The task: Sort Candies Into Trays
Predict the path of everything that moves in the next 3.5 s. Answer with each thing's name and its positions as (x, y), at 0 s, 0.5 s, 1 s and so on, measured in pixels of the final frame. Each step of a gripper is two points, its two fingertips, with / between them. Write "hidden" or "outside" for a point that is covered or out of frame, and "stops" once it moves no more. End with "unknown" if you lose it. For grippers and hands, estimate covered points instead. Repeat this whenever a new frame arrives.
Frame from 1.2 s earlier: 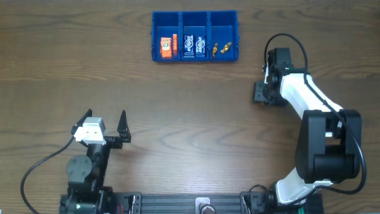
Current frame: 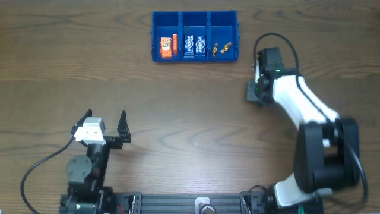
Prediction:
gold wrapped candy: hidden (234, 16) hidden hidden hidden (225, 35) stops
robot's right gripper: (253, 93)/(256, 93) (228, 21)/(233, 21) (219, 29)/(224, 29) (213, 23)/(236, 23) (270, 40)/(307, 42) (262, 109)/(296, 106) (254, 112)/(285, 107) (255, 111)/(286, 107)

